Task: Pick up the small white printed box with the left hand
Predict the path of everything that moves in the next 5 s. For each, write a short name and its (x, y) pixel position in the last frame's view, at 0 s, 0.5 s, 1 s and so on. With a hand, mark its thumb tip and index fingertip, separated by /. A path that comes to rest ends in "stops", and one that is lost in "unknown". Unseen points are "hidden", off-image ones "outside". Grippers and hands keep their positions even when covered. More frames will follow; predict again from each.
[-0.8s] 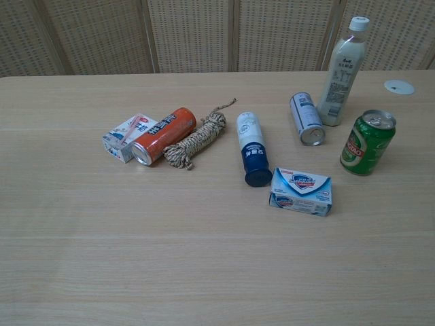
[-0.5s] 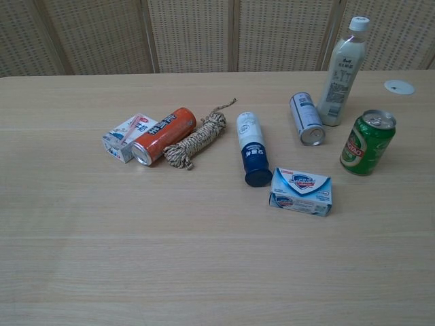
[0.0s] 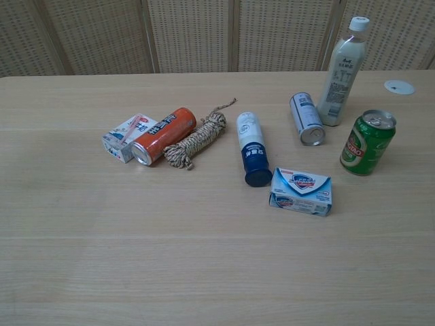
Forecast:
small white printed carton: (130, 138) (130, 138) (130, 138) (130, 138) (130, 138) (130, 138) (136, 137) (142, 137) (151, 137) (173, 140) (177, 140)
orange soda can: (164, 137) (164, 137) (164, 137) (164, 137) (164, 137) (164, 137) (167, 137) (171, 139) (179, 141) (206, 140) (211, 140)
bundle of braided rope: (196, 141) (196, 141) (196, 141) (196, 141) (196, 141) (196, 141) (198, 141) (202, 142) (210, 142) (230, 136) (235, 135)
blue and white bottle: (253, 149) (253, 149) (253, 149) (253, 149) (253, 149) (253, 149) (253, 149) (253, 149) (253, 149) (260, 149) (263, 149)
blue and white soap box: (300, 192) (300, 192) (300, 192) (300, 192) (300, 192) (300, 192) (300, 192) (300, 192) (300, 192) (306, 193) (309, 194)
silver robot hand: outside outside (108, 130)/(127, 92) (126, 149)/(142, 114) (113, 156)/(130, 123) (75, 166)/(97, 130) (89, 170)/(107, 135) (101, 171)/(117, 139) (116, 173)/(129, 145) (146, 175)/(158, 150) (140, 156)/(153, 122)

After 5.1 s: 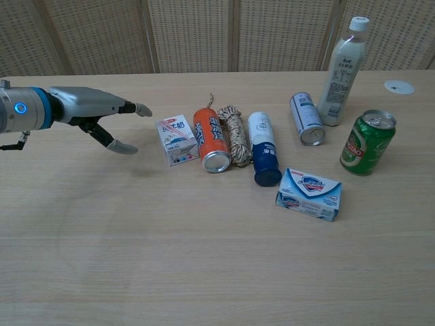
small white printed carton: (177, 140) (177, 140) (172, 141) (153, 145) (149, 146) (149, 146) (149, 146) (149, 146) (146, 148) (142, 148) (133, 90)
silver robot hand: (137, 151)/(151, 115) (165, 157)/(179, 122) (147, 171)/(166, 135) (119, 163)/(139, 125) (132, 161)/(151, 124) (149, 164)/(167, 127) (148, 171)/(172, 133) (140, 172)/(173, 134) (138, 164)/(166, 139) (135, 160)/(158, 137) (125, 101)/(145, 72)

